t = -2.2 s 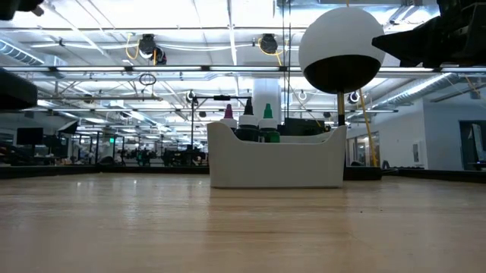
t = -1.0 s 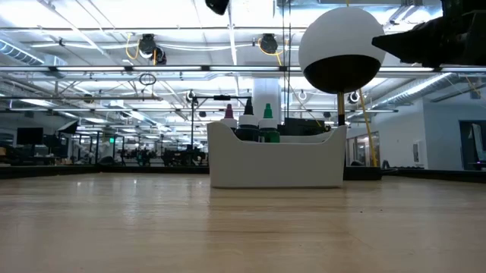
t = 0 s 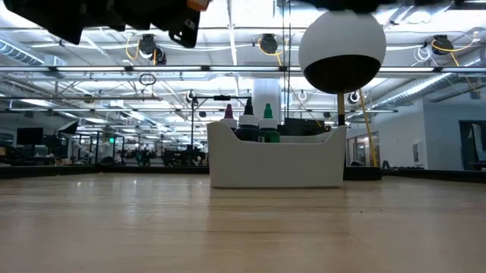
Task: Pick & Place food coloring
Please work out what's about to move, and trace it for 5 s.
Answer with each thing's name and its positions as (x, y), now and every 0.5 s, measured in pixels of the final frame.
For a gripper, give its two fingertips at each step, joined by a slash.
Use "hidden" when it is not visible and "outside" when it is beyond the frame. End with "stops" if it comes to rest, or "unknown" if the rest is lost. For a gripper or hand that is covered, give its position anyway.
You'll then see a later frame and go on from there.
orange food coloring bottle: (200, 0) (204, 12) (209, 24) (215, 35) (216, 45) (215, 55) (218, 64) (264, 75) (297, 78) (309, 93) (315, 117)
robot's left gripper: outside (214, 6)/outside (223, 24)/(217, 17) (225, 35)/(219, 29) (225, 44)/(219, 39) (225, 55)/(220, 50) (224, 57)/(218, 52) (208, 52)/(181, 35) (125, 24)/(123, 24) (107, 70)/(104, 69) (107, 71)/(102, 70)
robot's right gripper: (292, 2)/(291, 3) outside (229, 19)/(222, 8) (221, 22)/(212, 11) (219, 47)/(210, 37) (209, 67)/(200, 56) (212, 70)/(207, 65) (245, 87)/(239, 83) (296, 65)/(292, 63) (305, 96)/(302, 96) (310, 126)/(308, 126)

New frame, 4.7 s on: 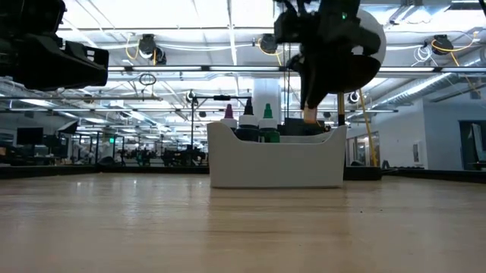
orange food coloring bottle: (311, 105) (318, 127) hidden hidden hidden hidden hidden hidden hidden hidden hidden
robot's left gripper: (107, 71)/(102, 70) (107, 71)/(102, 70) (108, 69)/(103, 68) (108, 69)/(103, 68) (115, 47)/(111, 45) (160, 32)/(159, 33) (157, 9)/(157, 9) (136, 16)/(136, 16) (118, 16)/(118, 16) (117, 45)/(117, 45) (115, 49)/(115, 49)
robot's right gripper: (308, 111)/(305, 111) (313, 135)/(310, 135) (312, 164)/(310, 163) (313, 164)/(308, 162) (313, 112)/(309, 112) (341, 8)/(340, 9) (363, 9)/(363, 9) (390, 17)/(390, 17) (394, 37)/(394, 37) (390, 49)/(390, 49) (387, 61)/(387, 61)

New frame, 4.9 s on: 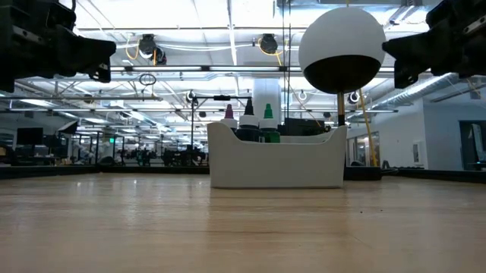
robot's left gripper: (115, 45)/(115, 45) (117, 52)/(117, 52) (116, 80)/(116, 80) (106, 39)/(106, 39) (103, 14)/(102, 14) (115, 88)/(115, 88) (107, 78)/(107, 78) (111, 87)/(111, 87) (113, 85)/(112, 84) stops
robot's right gripper: (387, 61)/(387, 61) (384, 64)/(384, 64) (384, 80)/(384, 80) (391, 54)/(391, 54) (381, 53)/(381, 53) (382, 50)/(382, 50) (382, 71)/(382, 71) (383, 81)/(383, 81) (380, 83)/(380, 83) stops

